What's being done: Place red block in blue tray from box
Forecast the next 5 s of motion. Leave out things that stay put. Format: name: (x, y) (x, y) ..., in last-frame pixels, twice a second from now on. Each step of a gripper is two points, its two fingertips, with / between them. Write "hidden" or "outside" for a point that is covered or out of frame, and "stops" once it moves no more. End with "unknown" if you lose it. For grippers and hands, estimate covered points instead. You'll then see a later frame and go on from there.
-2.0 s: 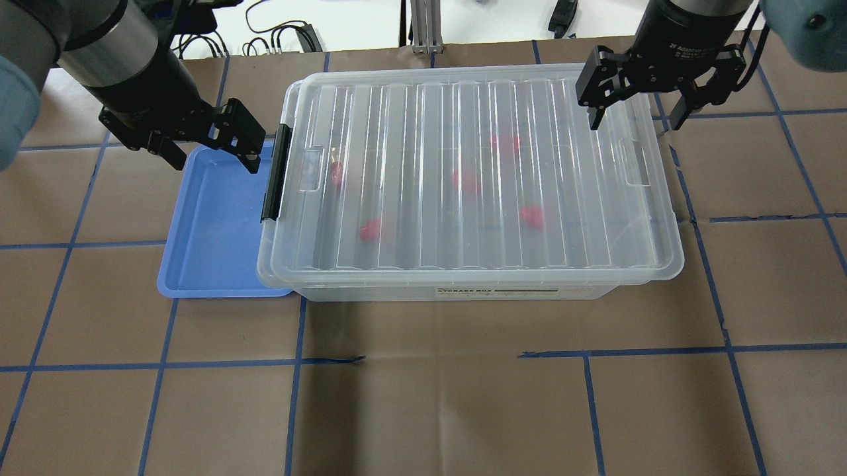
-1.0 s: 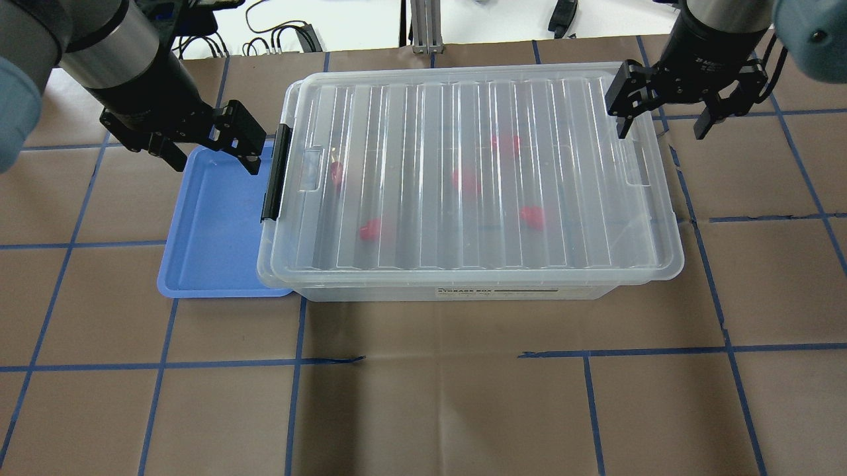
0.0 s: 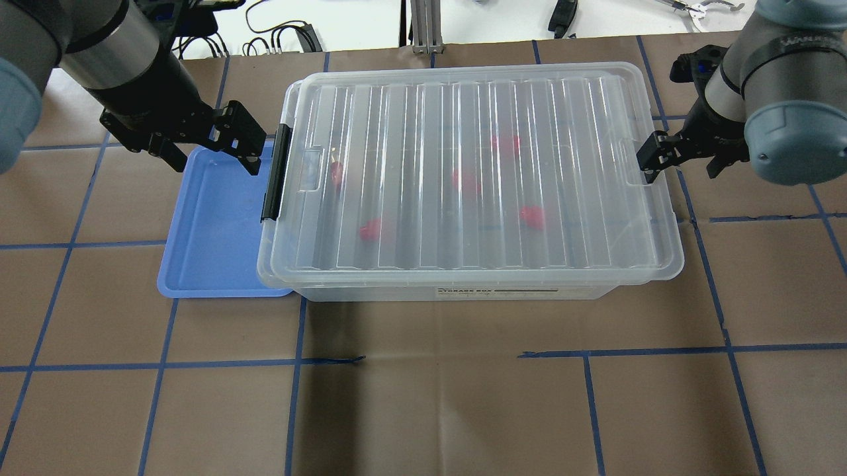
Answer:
clear plastic box lid: (472, 172) (505, 172) (558, 172) (598, 173) stops
red block: (375, 230) (375, 230) (375, 230) (375, 230) (375, 230) (375, 230) (375, 230) (375, 230) (374, 228) (369, 212) (317, 177)
robot's left gripper: (188, 167)/(255, 169) (188, 167)/(255, 170) (195, 165)/(258, 175) (221, 150)/(251, 195) (274, 150)/(276, 201) (328, 169)/(332, 214) (350, 196)/(355, 238) (364, 205)/(369, 246) (372, 213)/(376, 246) (368, 207)/(371, 223) (330, 162)/(332, 180)
robot's right gripper: (649, 177)/(707, 173) (681, 182)/(738, 175) (738, 188)/(795, 177) (785, 194)/(843, 183) (805, 176)/outside (804, 120)/outside (689, 101)/(768, 104) (602, 111)/(678, 120) stops

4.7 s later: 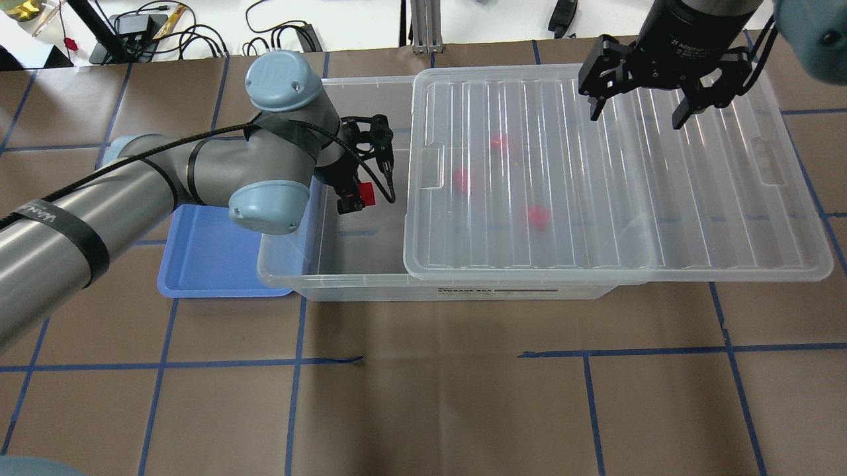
clear plastic box lid: (603, 172) (603, 172) (603, 172) (603, 172) (584, 172) (553, 172) (522, 172) (488, 172) stops
red block: (360, 196) (279, 160) (230, 168) (229, 199) (237, 211) stops
robot's left gripper: (356, 189)/(359, 205) (284, 146)/(286, 165) (214, 156)/(215, 174) (226, 195)/(226, 211) (240, 206)/(240, 221) (239, 195)/(238, 224) (215, 158)/(220, 201) (194, 138)/(227, 174) (198, 142)/(257, 161) (205, 147)/(276, 146) (212, 145)/(282, 142)
robot's right gripper: (596, 115)/(672, 124) (619, 112)/(695, 117) (778, 116)/outside outside (824, 184)/outside (786, 180)/(842, 179) (725, 178)/(780, 178) (680, 187)/(734, 189) (691, 158)/(751, 156) (650, 130)/(720, 133) (583, 131)/(656, 137)

